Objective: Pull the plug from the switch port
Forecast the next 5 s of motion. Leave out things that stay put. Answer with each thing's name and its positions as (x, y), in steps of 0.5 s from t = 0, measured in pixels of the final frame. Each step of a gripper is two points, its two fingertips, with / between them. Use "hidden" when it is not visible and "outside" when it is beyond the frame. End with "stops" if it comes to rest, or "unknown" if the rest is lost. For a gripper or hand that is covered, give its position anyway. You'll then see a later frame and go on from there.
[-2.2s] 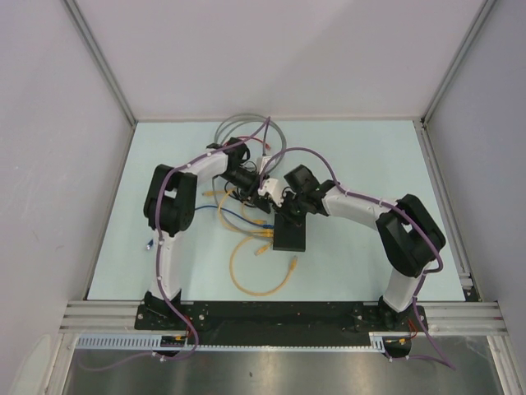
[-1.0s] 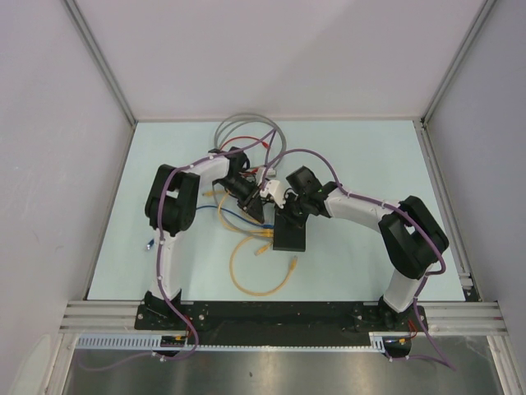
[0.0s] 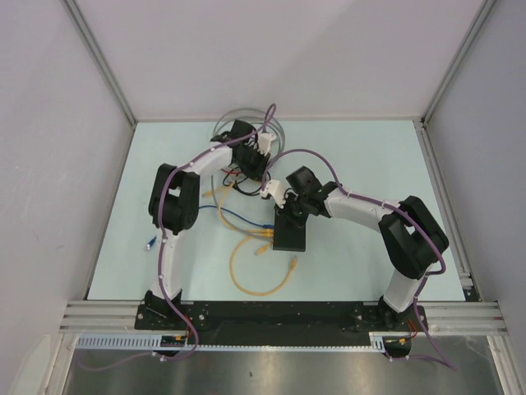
yellow ethernet cable: (260, 202) (260, 204) (262, 214) stops
robot's left gripper: (263, 180)/(264, 180) (261, 177)/(269, 182) (266, 187)/(269, 190) (266, 216)/(268, 218) (268, 225)/(270, 225) (268, 225)/(271, 226) (270, 226)/(273, 226) (270, 225)/(273, 225) (270, 224)/(272, 224) stops
robot's right gripper: (287, 224)/(287, 224) (287, 224)/(287, 224) (287, 224)/(287, 224) (287, 224)/(287, 224) (292, 225)/(292, 225) (321, 221)/(321, 221) (305, 211)/(305, 211) (308, 201)/(308, 201) (294, 227)/(294, 227) stops

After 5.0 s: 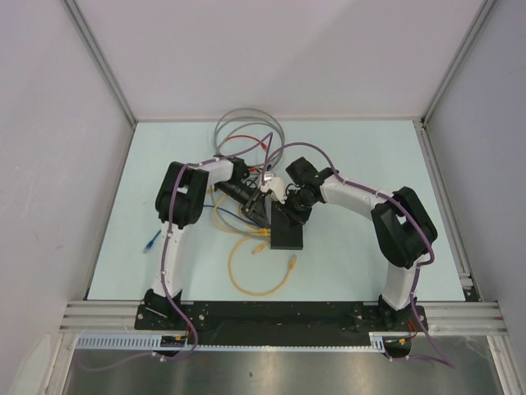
blue ethernet cable: (206, 219) (206, 219) (206, 217) (206, 217) (204, 220) (202, 221) (202, 205) (204, 202) stops
robot's left gripper: (267, 227)/(269, 227) (269, 226)/(270, 226) (270, 225)/(270, 225) (269, 225)/(269, 225) (267, 228)/(267, 228) (265, 225)/(265, 225) (264, 178)/(265, 179) (259, 183)/(263, 186) (262, 212)/(264, 211) (259, 221)/(263, 225) (265, 219)/(269, 221)

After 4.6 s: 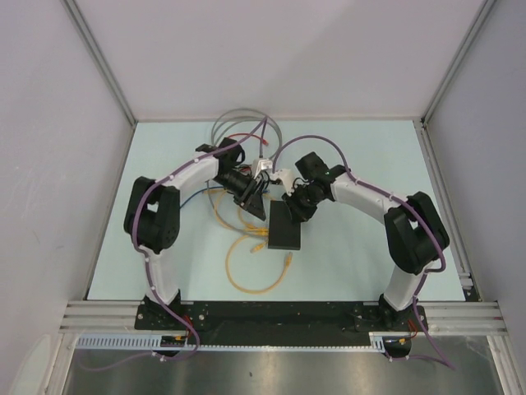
blue ethernet cable: (206, 203) (206, 203) (206, 203) (206, 203) (206, 203) (206, 203) (206, 203) (206, 203) (204, 199) (202, 190) (205, 198)
yellow ethernet cable: (260, 216) (260, 216) (260, 216) (260, 216) (260, 216) (260, 216) (260, 216) (260, 216) (258, 212) (255, 201) (259, 214)
yellow ethernet cable: (229, 209) (229, 209) (229, 209) (229, 209) (229, 209) (229, 209) (229, 209) (226, 207) (220, 195) (214, 176) (215, 193)
robot's left gripper: (262, 215)/(266, 219) (266, 219)/(269, 221) (266, 224)/(268, 225) (267, 230)/(269, 230) (268, 231)/(269, 231) (267, 233)/(267, 233) (266, 232)/(266, 232) (263, 225)/(264, 226) (244, 203)/(244, 203) (230, 172)/(230, 173) (244, 160)/(253, 170)
robot's right gripper: (293, 222)/(293, 222) (292, 223)/(292, 223) (294, 231)/(294, 231) (293, 234)/(293, 234) stops

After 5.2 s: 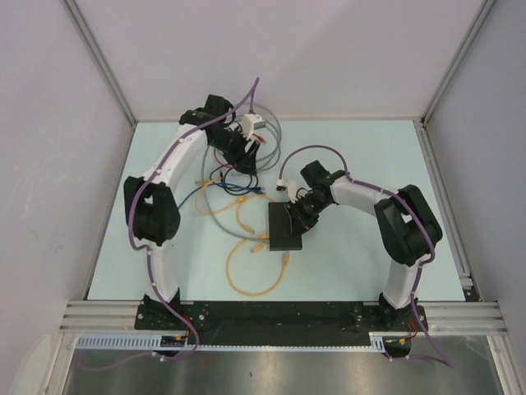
black network switch: (285, 226) (284, 226) (288, 226) (293, 224) (296, 223) (297, 217) (297, 206) (293, 205) stops
yellow ethernet cable: (260, 217) (260, 217) (260, 217) (261, 217) (261, 217) (262, 218) (264, 219) (259, 216) (244, 208) (249, 219) (249, 219)
yellow ethernet cable: (254, 267) (254, 266) (257, 267) (263, 267) (265, 265) (275, 263) (293, 258) (290, 255) (286, 253) stops
robot's left gripper: (248, 164)/(257, 174) (249, 230)/(256, 237) (265, 240)/(270, 247) (279, 227)/(285, 234) (266, 229)/(272, 235) (269, 234)/(276, 239) (272, 224)/(279, 230) (255, 207)/(263, 211) (223, 197)/(236, 201) (262, 202)/(270, 207) (272, 210)/(279, 212)
robot's right gripper: (293, 236)/(293, 236) (303, 241)/(311, 226) (308, 250)/(315, 236) (326, 216)/(338, 206) (305, 246)/(313, 230) (312, 236)/(321, 221) (316, 217)/(328, 205) (295, 217)/(306, 206) (297, 210)/(309, 203) (300, 209)/(313, 202) (302, 209)/(303, 208)

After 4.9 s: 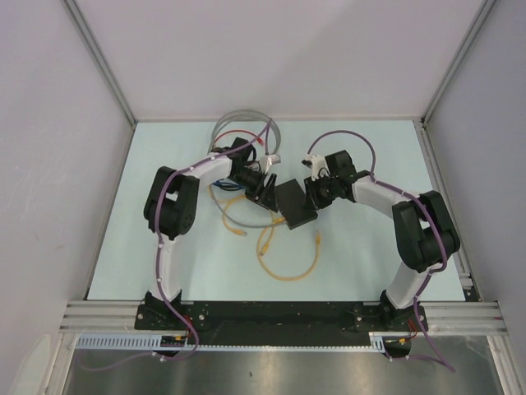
yellow ethernet cable: (249, 219) (249, 219) (249, 219) (249, 219) (249, 219) (249, 219) (248, 218) (244, 217) (238, 215) (234, 209) (235, 211)
yellow ethernet cable: (219, 190) (219, 190) (219, 190) (219, 190) (219, 190) (219, 190) (219, 190) (219, 190) (218, 188) (218, 186) (232, 188)
yellow ethernet cable: (286, 253) (286, 253) (286, 253) (286, 253) (286, 253) (285, 253) (281, 253) (269, 244) (249, 228) (228, 213) (232, 214)
robot's left gripper: (271, 208)/(278, 211) (280, 216)/(284, 217) (283, 219)/(285, 219) (283, 219)/(284, 219) (283, 218)/(283, 218) (282, 219)/(282, 219) (278, 220)/(278, 220) (275, 220)/(275, 220) (250, 189)/(250, 190) (232, 168)/(232, 168) (237, 151)/(244, 170)
robot's right gripper: (304, 208)/(305, 207) (300, 212)/(300, 212) (299, 212)/(299, 212) (298, 212)/(299, 212) (297, 212)/(297, 212) stops

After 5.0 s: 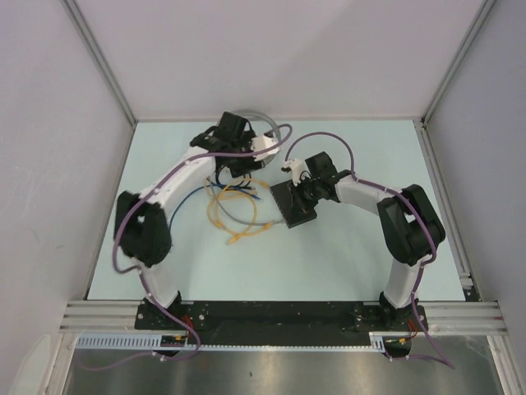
blue ethernet cable: (205, 203) (205, 203) (205, 204) (200, 204) (188, 202) stops
yellow ethernet cable: (235, 211) (235, 211) (231, 211) (213, 211) (186, 211) stops
yellow ethernet cable: (232, 188) (232, 188) (230, 189) (219, 188) (201, 186) stops
yellow ethernet cable: (232, 214) (232, 214) (226, 212) (207, 207) (182, 201) stops
robot's left gripper: (239, 152)/(245, 169) (207, 198)/(222, 207) (207, 213)/(220, 217) (167, 199)/(180, 204) (165, 159)/(184, 164) (241, 172)/(253, 181) (263, 203)/(272, 206) (278, 216)/(283, 218) (282, 218)/(285, 219) stops
robot's right gripper: (293, 210)/(293, 210) (293, 210)/(296, 207) (292, 210)/(297, 207) (293, 210)/(297, 207) (298, 210)/(303, 207) (307, 204)/(313, 200) (300, 215)/(300, 215) (300, 212)/(300, 212) (298, 210)/(298, 210) stops

